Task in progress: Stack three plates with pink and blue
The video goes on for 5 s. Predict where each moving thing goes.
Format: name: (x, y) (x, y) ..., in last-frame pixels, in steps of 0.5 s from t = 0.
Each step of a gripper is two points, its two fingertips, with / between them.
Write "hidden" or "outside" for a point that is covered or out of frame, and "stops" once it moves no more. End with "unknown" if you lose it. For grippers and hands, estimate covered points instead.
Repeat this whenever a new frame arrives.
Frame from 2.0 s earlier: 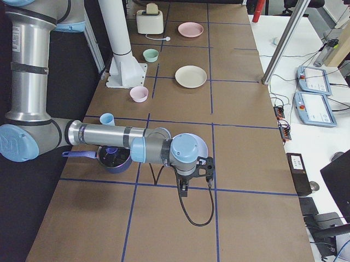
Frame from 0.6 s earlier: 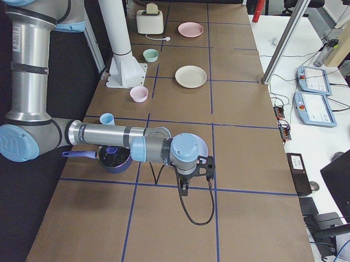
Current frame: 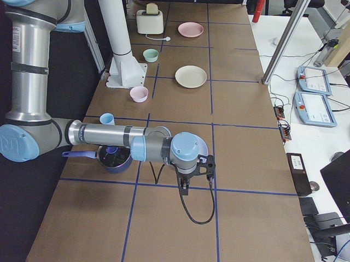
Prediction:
pink plate: (191, 29) (191, 29) (191, 29) (191, 29) (192, 28) (193, 26) (194, 31) (195, 46) (196, 61) (195, 67) (193, 71)
robot's left gripper: (195, 2)/(195, 6) (191, 16)/(192, 20) (190, 20)/(191, 24) (190, 23)/(191, 27) (190, 26)/(190, 27) (188, 25)/(188, 25) (196, 20)/(196, 20) (202, 31)/(202, 31) (192, 54)/(192, 54) (188, 61)/(188, 61) (188, 63)/(188, 63)
robot's right gripper: (186, 169)/(185, 190) (186, 169)/(186, 190) (186, 169)/(186, 189) (187, 169)/(186, 189) (187, 169)/(186, 189) (187, 168)/(187, 189) (190, 166)/(190, 186) (190, 164)/(189, 184) (192, 162)/(191, 182) (193, 161)/(192, 181) (195, 157)/(193, 176)

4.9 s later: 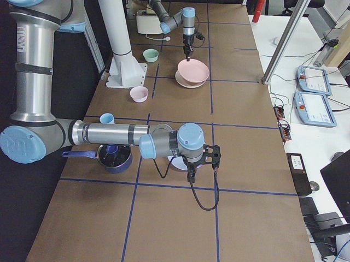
blue plate: (189, 152) (189, 152) (189, 152) (189, 152) (189, 152) (189, 152) (195, 130) (201, 108) (208, 85) (202, 75) (194, 67)
robot's left gripper: (188, 63)/(188, 63) (187, 59)/(191, 61) (190, 49)/(194, 52) (191, 43)/(197, 45) (193, 41)/(198, 43) (193, 38)/(198, 40) (193, 31)/(197, 34) (195, 20)/(196, 25) (199, 9)/(199, 14) (201, 3)/(200, 8) (200, 2)/(199, 7)
robot's right gripper: (194, 158)/(193, 177) (192, 156)/(190, 174) (191, 158)/(188, 175) (187, 162)/(184, 178) (185, 165)/(183, 177) (184, 170)/(184, 171) (188, 156)/(188, 157) (199, 128)/(199, 129) (207, 101)/(207, 101) (204, 79)/(204, 80) (192, 75)/(192, 76)

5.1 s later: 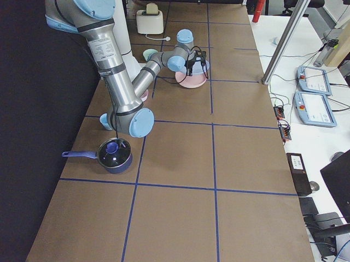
blue plate: (194, 66) (192, 71) (190, 75) stops
robot's left gripper: (200, 2)/(199, 7) (200, 2)/(199, 7) (200, 2)/(199, 7) (200, 2)/(198, 6) outside/(198, 3) outside/(195, 1) stops
robot's right gripper: (191, 75)/(191, 76) (189, 76)/(189, 76) (188, 74)/(188, 80) (197, 73)/(195, 84) (205, 102)/(206, 115) (199, 139)/(201, 156) (193, 151)/(193, 169) (188, 161)/(188, 180) (185, 165)/(185, 185) stops

